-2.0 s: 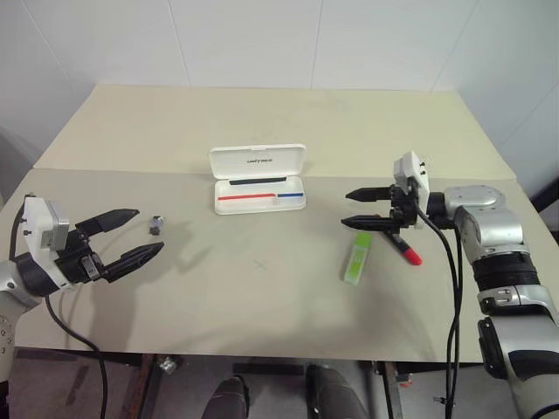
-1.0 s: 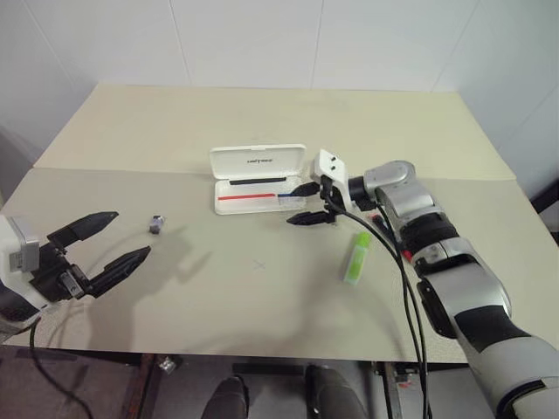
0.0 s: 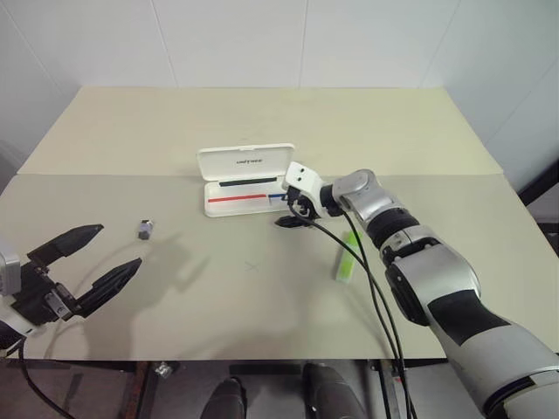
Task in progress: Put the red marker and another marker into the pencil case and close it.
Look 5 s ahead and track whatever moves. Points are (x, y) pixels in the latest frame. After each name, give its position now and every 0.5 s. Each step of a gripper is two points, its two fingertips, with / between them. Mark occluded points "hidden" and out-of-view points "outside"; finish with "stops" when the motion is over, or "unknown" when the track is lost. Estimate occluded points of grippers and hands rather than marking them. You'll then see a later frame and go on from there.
white pencil case: (248, 181) (260, 175) (267, 182) (273, 222) (273, 250) (273, 251) (272, 240) (272, 227) stops
left gripper: (103, 226)/(141, 259) (101, 224)/(141, 257) (126, 217)/(161, 251) (157, 208)/(182, 243) (163, 209)/(186, 244) (163, 211)/(186, 246) (166, 211)/(189, 247) (168, 211)/(190, 247) (169, 211)/(191, 247) (171, 209)/(193, 245) (176, 207)/(198, 243)
right gripper: (281, 199)/(274, 223) (278, 205)/(276, 210) (286, 217)/(284, 222) (298, 254)/(296, 260) (303, 277)/(301, 282) (295, 265)/(301, 301) (309, 243)/(312, 274) (329, 217)/(326, 246) (350, 196)/(342, 223) (367, 194)/(354, 220) (379, 196)/(365, 225)

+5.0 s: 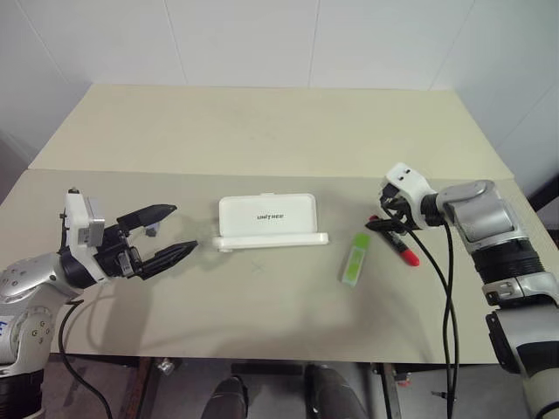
white pencil case: (271, 223) (271, 223) (271, 223) (271, 231) (271, 243) stops
red and black marker: (397, 241) (401, 236) (351, 198) (299, 219) (275, 241) (272, 248) (273, 248) stops
left gripper: (176, 207)/(198, 243) (176, 209)/(197, 244) (176, 206)/(197, 241) (176, 216)/(196, 252) (174, 234)/(190, 272) (171, 239)/(186, 278) (173, 239)/(189, 278) (179, 236)/(194, 275) (186, 232)/(200, 271) (194, 228)/(204, 270) (202, 230)/(209, 275)
right gripper: (379, 196)/(365, 225) (376, 216)/(369, 223) (328, 178)/(321, 187) (271, 202)/(268, 214) (245, 232)/(243, 242) (239, 242)/(240, 257) (246, 237)/(249, 270) (280, 234)/(281, 268) (324, 233)/(321, 263) (352, 232)/(339, 256) (370, 234)/(350, 251)

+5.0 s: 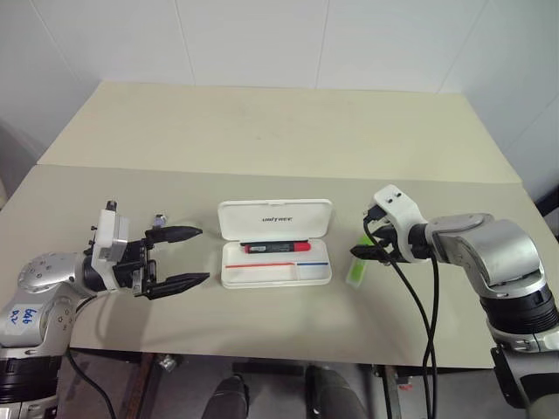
green highlighter: (360, 261) (363, 261) (356, 260) (331, 260) (307, 259) (273, 265) (249, 270) (249, 273) (251, 276) stops
left gripper: (203, 230)/(210, 275) (203, 232)/(211, 275) (201, 231)/(210, 274) (199, 232)/(209, 274) (196, 233)/(207, 275) (186, 240)/(197, 283) (175, 250)/(188, 293) (173, 250)/(186, 295) (171, 248)/(186, 290) (162, 226)/(188, 257) (142, 215)/(177, 230)
right gripper: (371, 234)/(350, 251) (373, 241)/(351, 252) (356, 244)/(339, 254) (325, 244)/(316, 259) (293, 244)/(293, 264) (250, 252)/(258, 274) (234, 260)/(236, 280) (231, 262)/(233, 283) (230, 253)/(237, 293) (243, 241)/(249, 281) (275, 216)/(278, 256)

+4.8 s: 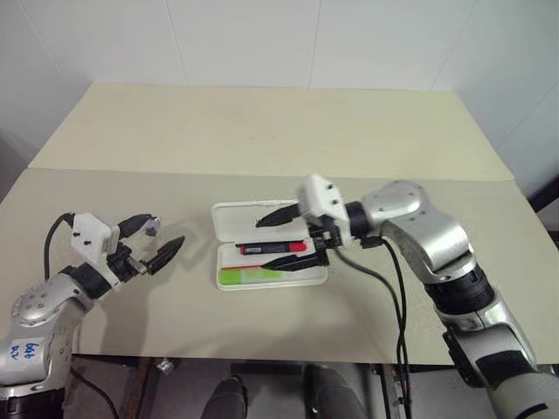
small purple and black eraser: (152, 226) (157, 224) (159, 223) (161, 221) (169, 180) (250, 175) (307, 229) (318, 261) (313, 271) stops
left gripper: (152, 216)/(184, 237) (130, 215)/(168, 222) (140, 217)/(173, 218) (156, 218)/(169, 220) (172, 177)/(179, 181) (253, 171)/(259, 180) (309, 223)/(314, 235) (320, 257)/(324, 266) (321, 248)/(328, 282) (341, 194)/(351, 247) (249, 162)/(257, 185)
right gripper: (255, 225)/(260, 266) (297, 205)/(298, 244) (314, 193)/(313, 230) (317, 190)/(313, 225) (339, 182)/(332, 216) (359, 194)/(356, 228) (369, 209)/(367, 244) (376, 215)/(372, 249) (376, 216)/(371, 249) (376, 209)/(371, 243) (371, 204)/(367, 237)

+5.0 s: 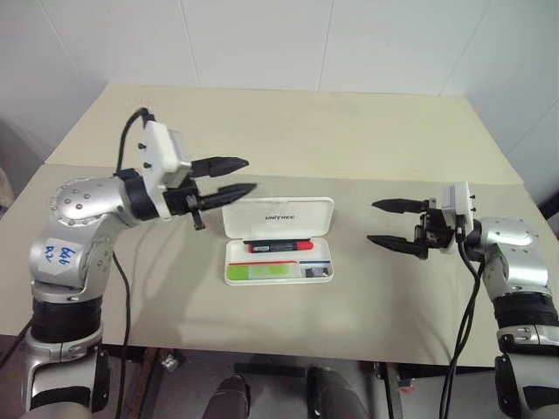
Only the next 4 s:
white pencil case: (276, 244) (276, 244) (276, 244) (275, 253) (275, 258) stops
left gripper: (249, 162)/(257, 185) (190, 173)/(191, 176) (215, 193)/(216, 196) (237, 215)/(238, 218) (251, 235)/(252, 239) (260, 258)/(261, 261) (257, 239)/(257, 243) (253, 221)/(253, 225) (241, 219)/(241, 229)
right gripper: (371, 204)/(367, 237) (369, 205)/(365, 238) (369, 205)/(364, 237) (377, 201)/(373, 233) (387, 189)/(385, 222) (397, 184)/(399, 221) (388, 190)/(392, 227) (379, 196)/(384, 233) (376, 195)/(380, 231)

